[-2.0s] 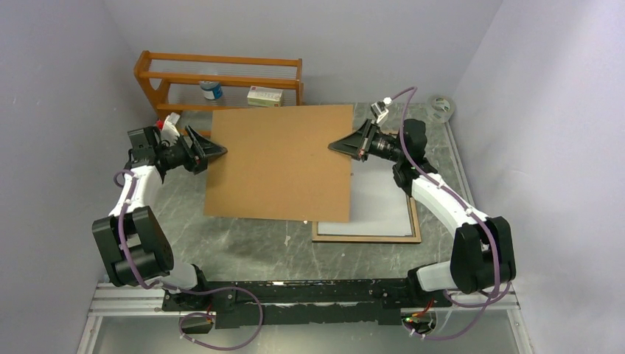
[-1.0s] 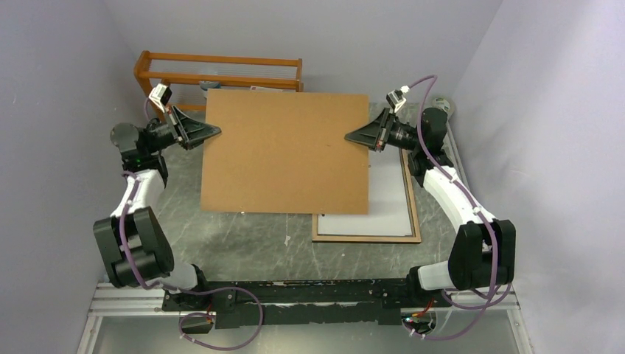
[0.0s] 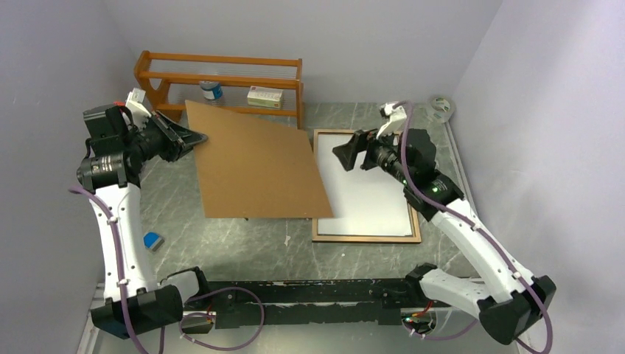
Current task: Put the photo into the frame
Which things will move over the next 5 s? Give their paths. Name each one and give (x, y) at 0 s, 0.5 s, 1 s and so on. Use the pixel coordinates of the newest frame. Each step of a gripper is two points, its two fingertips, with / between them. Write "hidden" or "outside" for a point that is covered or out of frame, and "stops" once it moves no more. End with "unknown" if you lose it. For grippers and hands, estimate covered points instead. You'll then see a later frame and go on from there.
brown backing board: (258, 166) (249, 174) (244, 178) (242, 179) (248, 175) (268, 162) (274, 159) (279, 153) (317, 126) (366, 139) (370, 160)
robot's left gripper: (205, 136)/(205, 136) (198, 148)/(198, 148) (196, 154)/(196, 154) (196, 159)/(198, 156) (185, 153)/(198, 127) (179, 150)/(197, 130) (195, 174)/(212, 156) (205, 175)/(220, 159) (221, 166)/(233, 155) (254, 169)/(268, 160) (319, 171)/(326, 173)
robot's right gripper: (335, 148)/(359, 141) (296, 220)/(309, 190) (276, 228)/(287, 198) (282, 201)/(282, 200) (286, 188)/(287, 187) (298, 161)/(298, 161) (305, 149)/(305, 149) (312, 139)/(312, 139) (354, 116)/(354, 116) (404, 124)/(404, 124) (404, 146)/(404, 146)

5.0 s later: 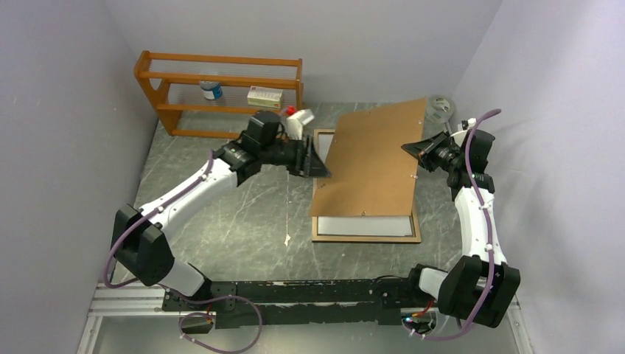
robot's left gripper: (323, 172)/(330, 174) (372, 210)/(375, 215) (375, 227)/(376, 234) (355, 226)/(357, 232) (351, 225)/(353, 232) (374, 207)/(375, 220) (416, 208)/(417, 219) (418, 184)/(424, 194) (400, 171)/(410, 184) (324, 161)/(344, 167) (291, 173)/(309, 171)
robot's right gripper: (404, 146)/(404, 146) (403, 154)/(403, 154) (402, 155)/(402, 155) (403, 151)/(403, 152) (401, 148)/(401, 148) (400, 151)/(400, 151) (400, 153)/(400, 153) (398, 154)/(398, 155) (397, 158)/(397, 158) (393, 151)/(393, 152) (392, 156)/(392, 156)

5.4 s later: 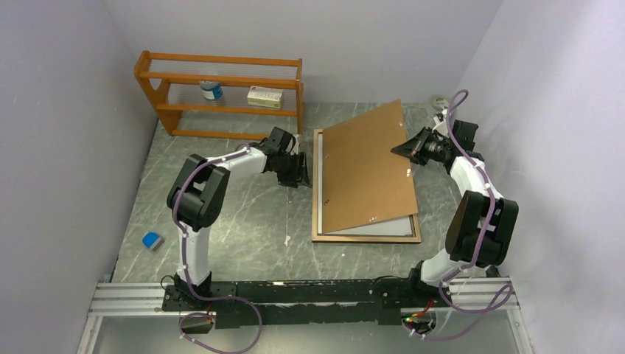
brown backing board: (367, 171) (365, 173) (364, 175) (363, 176) (360, 179) (358, 182) (358, 185) (357, 187) (356, 187) (347, 198) (337, 211)
wooden picture frame: (363, 184) (363, 184) (363, 184) (362, 185) (359, 187) (358, 187) (357, 187) (356, 187) (356, 187) (347, 198) (337, 211)
robot's left gripper: (298, 186)/(310, 185) (304, 183)/(316, 182) (305, 182)/(316, 181) (306, 182)/(316, 181) (306, 182)/(313, 182) (306, 183)/(313, 182) (306, 183)/(313, 182) (305, 183)/(315, 182) (306, 183)/(312, 183) (300, 191)/(304, 190) (285, 212)/(289, 211)
robot's right gripper: (393, 150)/(393, 150) (390, 153)/(390, 154) (390, 157)/(390, 157) (390, 160)/(390, 160) (387, 162)/(387, 162) (382, 166)/(395, 179) (381, 170)/(396, 184) (387, 173)/(408, 186) (386, 186)/(407, 199) (380, 201)/(400, 215) (371, 211)/(389, 221)

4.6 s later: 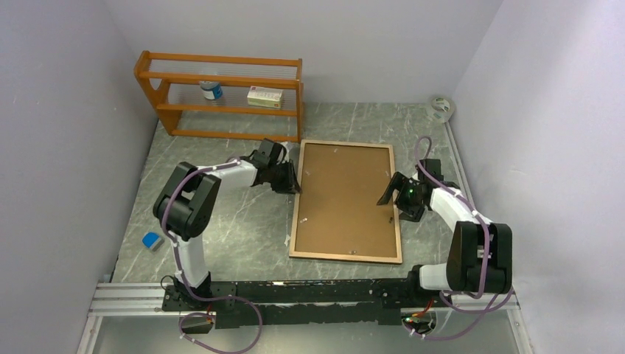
brown backing board: (346, 199) (335, 213) (329, 213) stops
wooden picture frame: (346, 199) (335, 213) (329, 213) stops
robot's left gripper: (297, 194)/(301, 193) (284, 213)/(288, 212) (278, 213)/(282, 212) (276, 216)/(279, 215) (276, 217)/(279, 215) (276, 217)/(279, 216) (275, 218)/(279, 216) (272, 218)/(280, 215) (271, 205)/(277, 202) stops
robot's right gripper: (378, 203)/(398, 216) (369, 210)/(388, 221) (362, 183)/(383, 194) (297, 228)/(310, 234) (281, 237)/(291, 241) (272, 238)/(281, 241) (272, 241)/(280, 242) (276, 216)/(288, 217) (283, 184)/(294, 186) (278, 193)/(286, 195) (275, 194)/(283, 196)

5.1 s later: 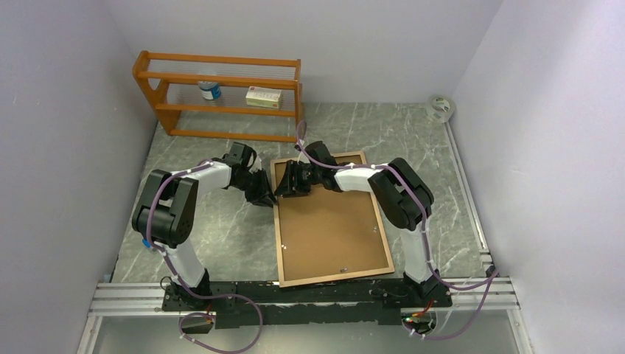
robot's left gripper: (275, 205)/(277, 204) (275, 205)/(277, 204) (275, 205)/(277, 204) (273, 203)/(277, 201) (269, 184)/(277, 179) stops
robot's right gripper: (275, 195)/(282, 196) (271, 194)/(279, 196) (269, 190)/(278, 195) (289, 160)/(299, 164) (303, 171)/(314, 175) (300, 163)/(310, 166) (298, 158)/(308, 162) (298, 153)/(311, 156) (344, 146)/(365, 155) (360, 182)/(380, 187) (364, 180)/(379, 182)

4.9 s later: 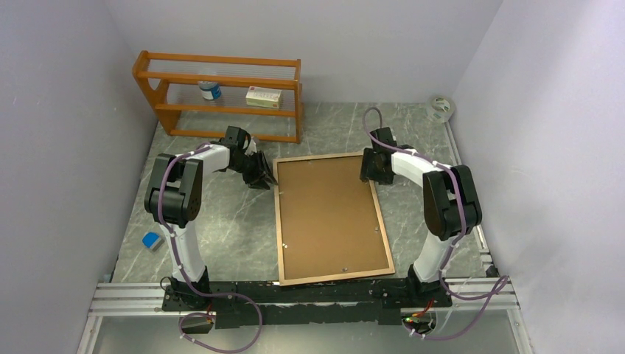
brown backing board: (328, 216) (328, 216) (328, 216) (328, 216) (328, 216) (328, 216) (326, 215) (326, 215) (321, 214) (314, 212) (310, 211)
wooden picture frame: (328, 216) (328, 216) (328, 216) (328, 216) (328, 216) (328, 216) (326, 215) (326, 215) (321, 214) (314, 212) (310, 211)
robot's left gripper: (270, 188)/(277, 183) (270, 188)/(277, 184) (270, 188)/(277, 184) (268, 191)/(278, 185) (265, 200)/(276, 193) (265, 203)/(275, 196) (265, 204)/(276, 197) (263, 204)/(275, 196) (262, 205)/(275, 196) (258, 199)/(271, 191) (258, 201)/(263, 198)
robot's right gripper: (364, 180)/(379, 183) (367, 180)/(375, 181) (364, 178)/(376, 179) (366, 187)/(387, 193) (373, 222)/(392, 228) (376, 230)/(386, 232) (380, 231)/(385, 232) (364, 221)/(383, 227) (361, 227)/(376, 232) (348, 221)/(370, 225) (319, 237)/(321, 237)

